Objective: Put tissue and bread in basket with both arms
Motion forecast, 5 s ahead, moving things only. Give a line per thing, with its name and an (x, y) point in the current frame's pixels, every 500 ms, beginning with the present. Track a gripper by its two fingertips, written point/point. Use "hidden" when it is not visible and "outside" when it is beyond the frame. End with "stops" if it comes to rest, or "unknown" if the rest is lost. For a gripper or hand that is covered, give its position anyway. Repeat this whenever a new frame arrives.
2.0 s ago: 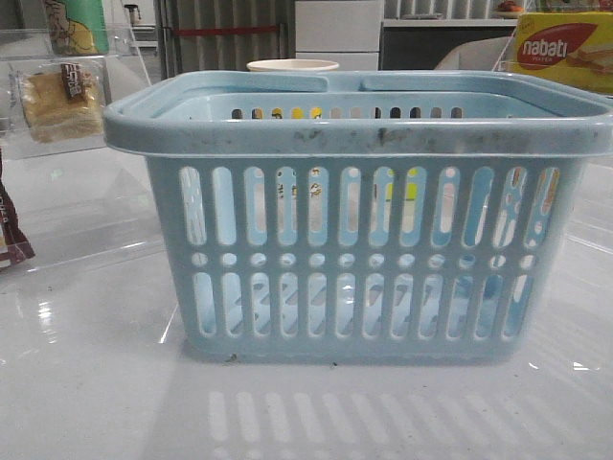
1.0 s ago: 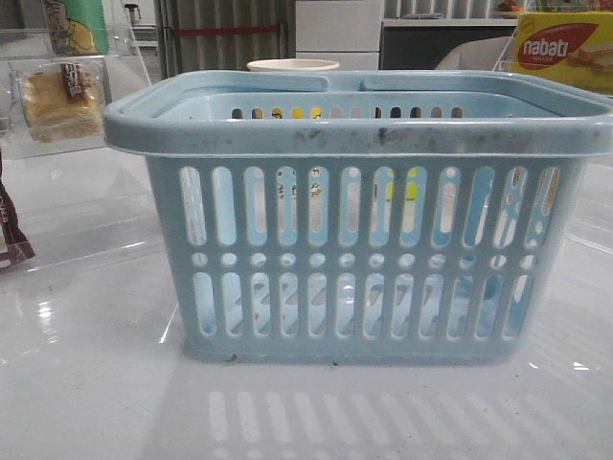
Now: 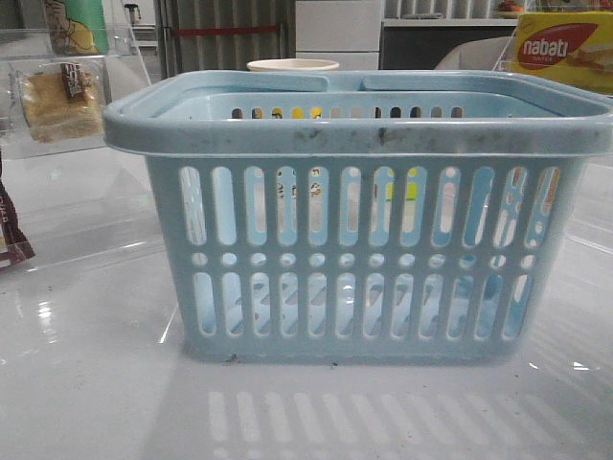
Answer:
black tissue pack: hidden hidden hidden hidden hidden hidden hidden hidden (517, 20) (408, 127) (415, 252)
right gripper: outside outside outside outside outside outside outside outside outside (384, 73)/(423, 73) (369, 118)/(423, 114)

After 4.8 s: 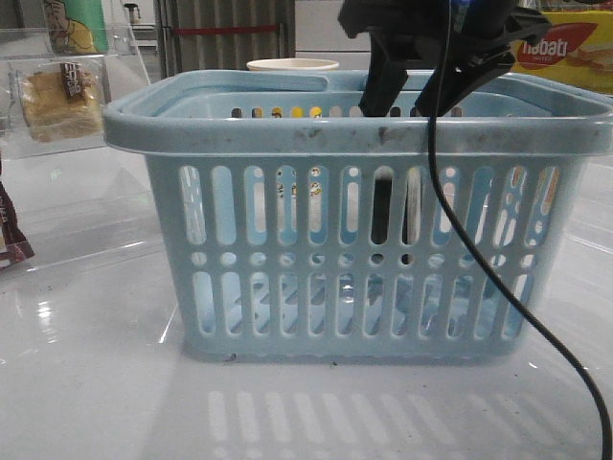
black tissue pack: (397, 217) (443, 310) stops
bread in clear wrapper: (60, 102) (60, 102) (60, 102) (60, 102) (60, 102) (60, 102) (63, 102) (75, 100) (75, 67) (184, 20) (321, 17)
left gripper: outside outside outside outside (33, 57)/(0, 70) (61, 83)/(3, 96) (72, 101)/(14, 112) (59, 106)/(29, 112) (55, 45)/(34, 50) outside outside

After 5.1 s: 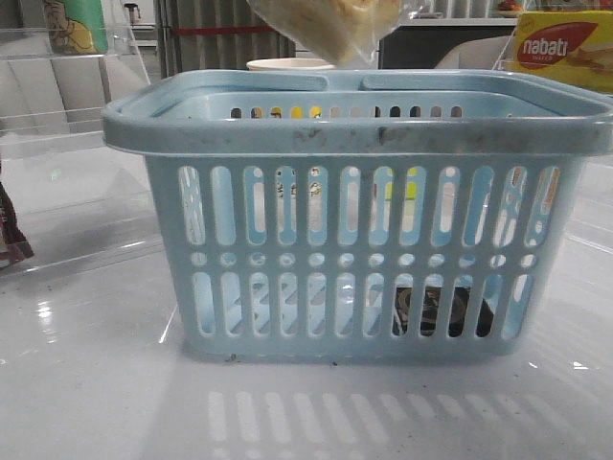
bread in clear wrapper: (335, 19) (306, 198) (295, 266) stops

